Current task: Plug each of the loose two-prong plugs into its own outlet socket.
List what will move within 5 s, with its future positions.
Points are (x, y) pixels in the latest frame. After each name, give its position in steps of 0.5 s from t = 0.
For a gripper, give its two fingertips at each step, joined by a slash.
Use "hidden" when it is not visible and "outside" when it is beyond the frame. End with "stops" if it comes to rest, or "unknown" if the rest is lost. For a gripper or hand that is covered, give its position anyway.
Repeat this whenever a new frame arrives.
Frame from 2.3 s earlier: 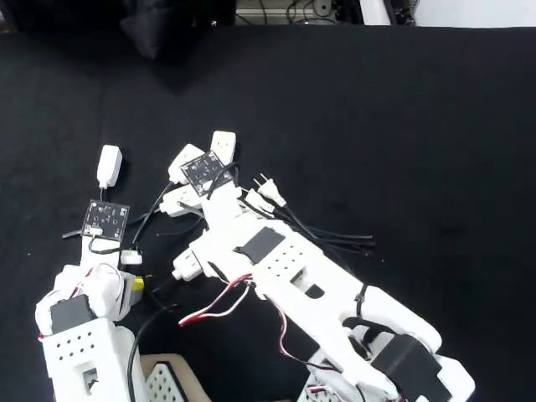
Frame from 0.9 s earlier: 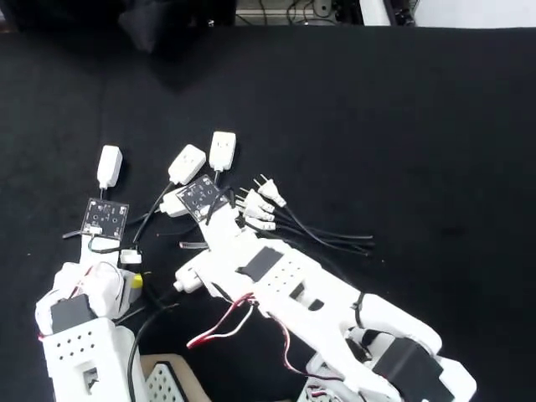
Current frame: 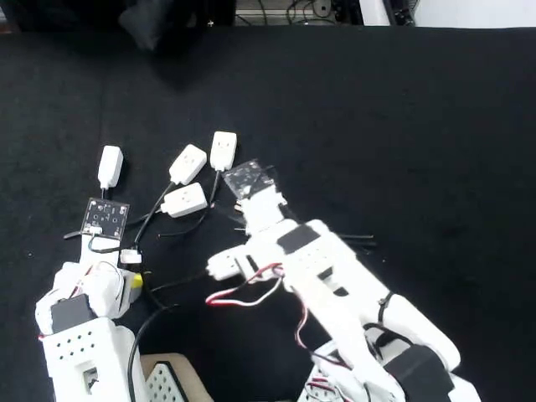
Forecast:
white outlet socket with black cord: (228, 263) (323, 268) (425, 274) (499, 275) (518, 277) hidden (519, 277) stops
white two-prong plug with black cord: (259, 226) (259, 226) (259, 226) (259, 226) (259, 226) (259, 226) (259, 226) (259, 226) (254, 235) (258, 260) (258, 260)
left gripper: (149, 275)/(141, 271) (150, 275)/(142, 271) (150, 275)/(142, 271) (150, 275)/(142, 271) (151, 275)/(143, 271) (152, 275)/(143, 271) (152, 275)/(143, 271) (152, 275)/(143, 271) (152, 275)/(143, 271) (152, 275)/(143, 271) (140, 255)/(130, 253)
right gripper: (224, 250)/(235, 274) (323, 255)/(328, 279) (429, 261)/(426, 286) (504, 263)/(499, 288) (527, 256)/(517, 290) (482, 218)/(485, 248) (268, 213)/(290, 229) (260, 218)/(276, 236) (250, 226)/(264, 244) (256, 221)/(272, 237) (262, 226)/(278, 241)

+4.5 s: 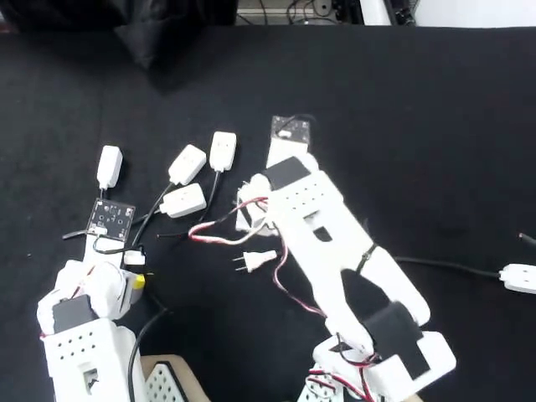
white outlet socket with black cord: (183, 201) (183, 201) (183, 201) hidden (178, 204) (176, 216) (171, 235) (166, 254) (156, 258) (164, 271) (160, 260)
white outlet socket with black cord: (187, 165) (187, 165) (187, 165) hidden hidden hidden hidden (167, 168) stops
left gripper: (152, 275)/(143, 271) (140, 255)/(130, 253) (185, 237)/(159, 221) (209, 226)/(178, 203) (202, 219)/(176, 197) (193, 230)/(173, 209) (188, 253)/(170, 232) (182, 275)/(168, 255) (174, 278)/(160, 259) (181, 288)/(167, 270) (176, 278)/(162, 259)
right gripper: (256, 221)/(272, 237) (262, 226)/(278, 241) (302, 214)/(320, 225) (315, 208)/(333, 219) stops

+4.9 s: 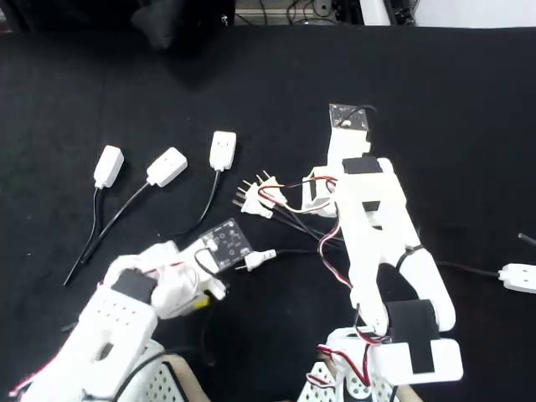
white outlet socket with black cord: (157, 259) (171, 265) (179, 268) (179, 268) hidden (169, 261) (172, 256) (173, 248) (178, 259) (199, 292) (198, 293)
left gripper: (175, 278)/(161, 259) (181, 278)/(167, 258) (182, 272)/(168, 254) (186, 273)/(173, 256) (193, 287)/(176, 266) (185, 282)/(166, 258) (181, 273)/(164, 249) (178, 262)/(163, 240) (183, 273)/(168, 250) (200, 311)/(186, 283) (206, 311)/(185, 285)

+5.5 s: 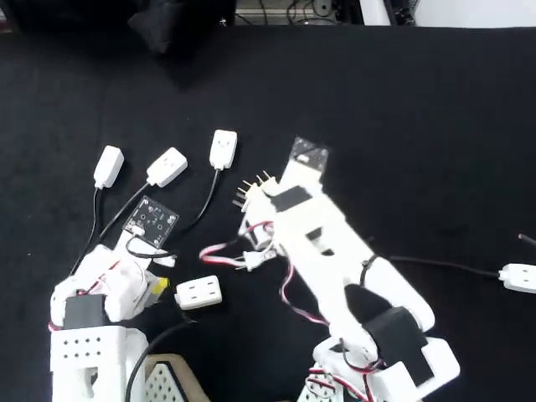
white two-prong plug with black cord: (258, 260) (259, 275) (260, 289) (260, 289) (258, 291) (257, 292) (257, 292) (257, 293) (256, 292) (254, 293) (251, 296)
right gripper: (260, 245)/(277, 255) (263, 259)/(279, 268) (266, 262)/(282, 268) (279, 269)/(294, 271) (283, 277)/(298, 278) (288, 278)/(303, 278) (294, 280)/(309, 279) (300, 281)/(315, 279) (301, 265)/(316, 262) (297, 264)/(313, 261) (292, 281)/(304, 273)

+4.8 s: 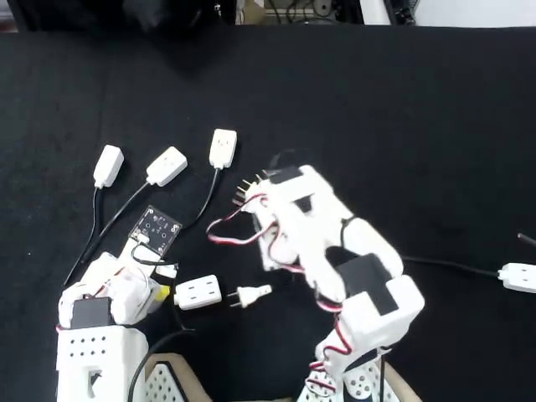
white two-prong plug with black cord: (251, 295) (251, 297) (251, 298) (251, 298) (251, 297) (256, 266) (259, 271) stops
right gripper: (291, 281)/(307, 277) (294, 280)/(301, 266) (289, 284)/(290, 267) (277, 293)/(276, 276) (265, 301)/(262, 285) (272, 269)/(265, 253) (288, 260)/(279, 239) (292, 266)/(291, 245) (265, 265)/(281, 254) (253, 265)/(274, 270) (250, 265)/(269, 273)

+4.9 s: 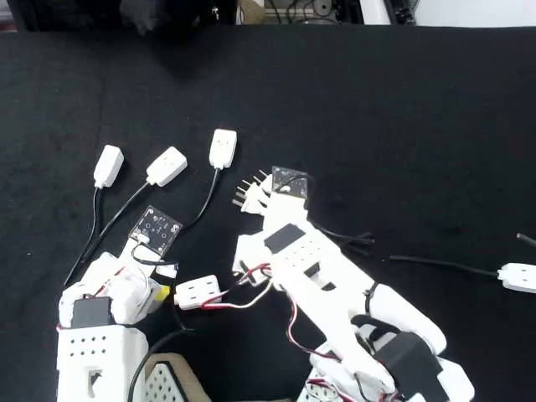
white two-prong plug with black cord: (259, 271) (259, 271) (289, 250) (293, 266) (297, 282) (300, 297) (295, 294) (283, 268) (261, 237) (221, 198) (211, 215)
white two-prong plug with black cord: (271, 185) (271, 185) (265, 176) (266, 170) (266, 165) (266, 162) (266, 162) (266, 162) (266, 162) hidden hidden
left gripper: (174, 295)/(166, 284) (174, 295)/(166, 284) (174, 295)/(166, 284) (174, 295)/(166, 284) (174, 295)/(166, 284) (174, 295)/(166, 284) (174, 295)/(166, 284) (174, 295)/(166, 284) (184, 284)/(175, 275) (209, 258)/(197, 251) (219, 241)/(195, 234)
right gripper: (250, 265)/(270, 273) (251, 265)/(267, 275) (282, 252)/(297, 246) (286, 269)/(301, 262) (289, 285)/(305, 278) (292, 300)/(307, 292) (288, 297)/(303, 288) (276, 272)/(291, 263) (253, 242)/(268, 234) (215, 206)/(229, 200) (204, 223)/(219, 217)

